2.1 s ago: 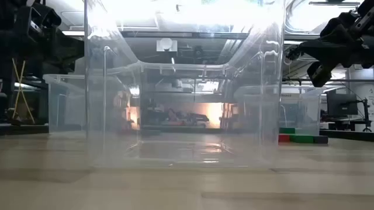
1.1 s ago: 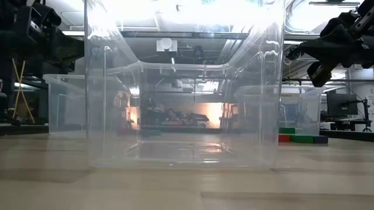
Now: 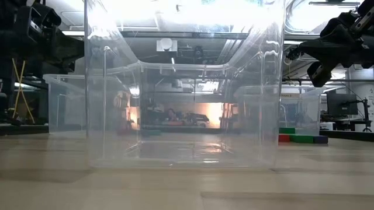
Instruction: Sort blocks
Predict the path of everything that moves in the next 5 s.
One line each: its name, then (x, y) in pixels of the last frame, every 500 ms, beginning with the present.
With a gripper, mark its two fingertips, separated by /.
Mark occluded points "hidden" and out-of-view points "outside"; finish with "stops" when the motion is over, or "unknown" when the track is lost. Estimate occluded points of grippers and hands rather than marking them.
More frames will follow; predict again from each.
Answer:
robot's left gripper: (97, 42)/(97, 42) (97, 42)/(97, 42) (99, 26)/(99, 26) outside outside outside outside outside outside (58, 51)/(56, 49) (105, 58)/(107, 57)

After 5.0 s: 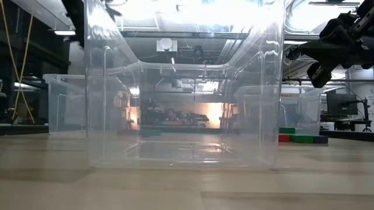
purple block: hidden hidden hidden hidden hidden hidden hidden hidden (369, 85) hidden (181, 37)
robot's left gripper: (105, 58)/(107, 57) (106, 65)/(114, 63) (133, 1)/outside outside outside outside outside outside outside outside outside
robot's right gripper: (299, 50)/(299, 50) (299, 50)/(299, 50) (290, 30)/(290, 30) outside outside outside outside outside outside outside (137, 10)/(141, 18)

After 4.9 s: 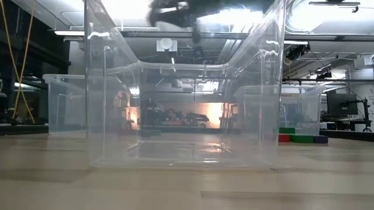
large clear plastic bin: (184, 82) (184, 82) (184, 82) (184, 82) (184, 82) (184, 82) (184, 82) (184, 82) (209, 82) (234, 82) (249, 82)
purple block: (196, 34) (124, 51) (96, 69) (73, 100) (58, 119) stops
robot's left gripper: outside outside outside outside (81, 8)/outside outside outside outside outside outside (1, 70)/(1, 70)
robot's right gripper: (150, 8)/(153, 16) (109, 40)/(113, 46) (95, 51)/(105, 66) (131, 40)/(141, 51) (201, 18)/(204, 27) (216, 5)/(219, 12) stops

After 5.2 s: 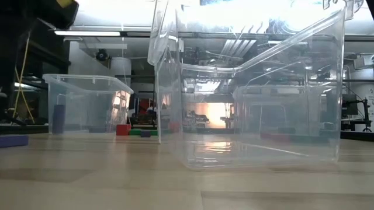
purple block: (13, 141) (13, 141) (15, 142) (47, 104) (78, 65) (92, 79) (95, 128) stops
purple block: (320, 139) (320, 139) (320, 139) (320, 139) (320, 139) (320, 139) (320, 139) (320, 139) (320, 139) (329, 140) hidden
robot's left gripper: (11, 76)/(12, 75) outside/(11, 98) outside/(2, 137) (9, 123)/(13, 123) (102, 23)/(104, 22) (97, 69)/(101, 69) (116, 55)/(124, 50) (147, 12)/outside (152, 5)/outside (151, 6)/outside (150, 0)/outside
robot's right gripper: (218, 4)/(220, 11) (218, 4)/(220, 11) (218, 3)/(220, 10) (218, 3)/(220, 11) outside/(215, 7) outside/(225, 3) (253, 8)/(257, 16) (314, 81)/(329, 87) (306, 130)/(325, 133) (310, 138)/(328, 139) (321, 143)/(337, 143)

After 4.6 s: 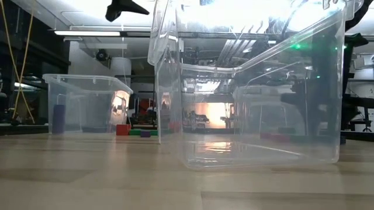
robot's left gripper: (150, 8)/outside outside outside outside outside outside outside outside outside outside outside
robot's right gripper: (312, 139)/(330, 139) (325, 145)/(336, 145) (257, 66)/(262, 70) outside outside outside outside outside outside outside outside

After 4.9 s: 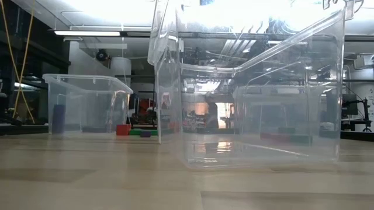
purple block: hidden (116, 31) (103, 63) (89, 105) (91, 130) stops
purple block: (146, 134) (146, 134) (146, 134) (146, 134) (146, 134) (146, 134) (146, 134) (146, 134) (147, 134) (147, 134) (130, 114)
robot's left gripper: outside outside (99, 62)/(102, 62) (113, 54)/(124, 51) (159, 64)/(171, 57) (154, 106)/(171, 106) (148, 109)/(165, 110) (137, 122)/(156, 121) (140, 125)/(158, 125) (140, 133)/(153, 133) (152, 122)/(157, 122)
robot's right gripper: outside outside outside outside outside outside outside outside outside stops

